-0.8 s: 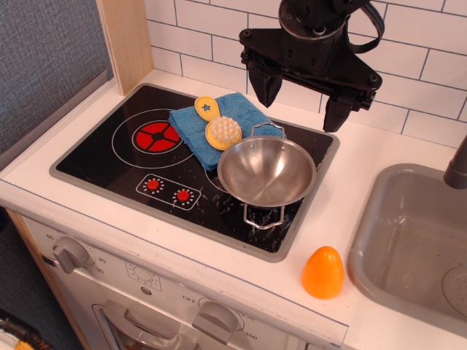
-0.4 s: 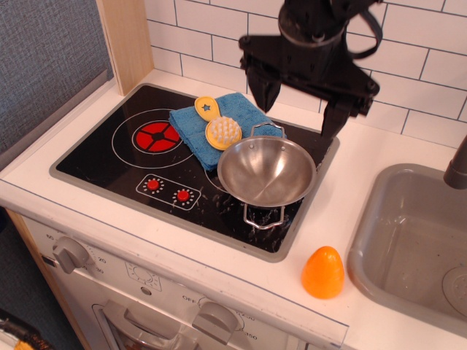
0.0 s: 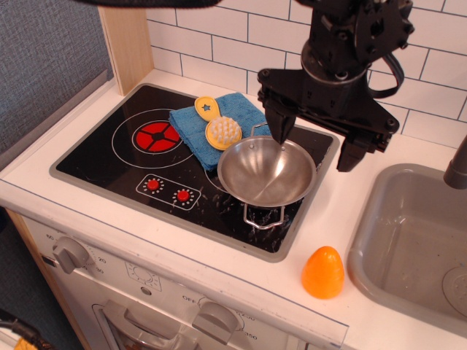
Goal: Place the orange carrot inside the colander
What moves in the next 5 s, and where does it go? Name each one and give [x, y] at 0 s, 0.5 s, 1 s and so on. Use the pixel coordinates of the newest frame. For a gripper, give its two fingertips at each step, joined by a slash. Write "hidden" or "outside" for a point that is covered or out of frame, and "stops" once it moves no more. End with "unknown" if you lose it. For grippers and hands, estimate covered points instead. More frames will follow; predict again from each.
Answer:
orange toy carrot: [323, 273] [323, 273] [323, 273] [323, 273] [323, 273] [330, 246] [353, 186] [312, 143] [281, 149] [268, 165] [269, 179]
black robot gripper: [280, 144]/[343, 171] [292, 187]/[355, 216] [303, 231]/[368, 260] [304, 259]/[360, 286] [301, 272]/[344, 293] [308, 247]/[350, 265] [330, 187]/[374, 204] [288, 147]/[332, 157] [259, 152]/[299, 163] [247, 167]/[284, 178] [249, 181]/[285, 191]

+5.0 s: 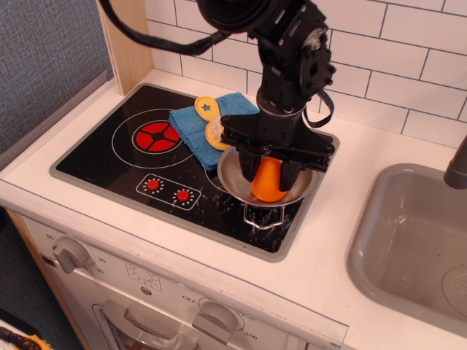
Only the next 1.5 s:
black robot gripper: [249, 181]/[285, 191] [240, 180]/[291, 194] [240, 148]/[296, 163] [258, 119]/[318, 137]

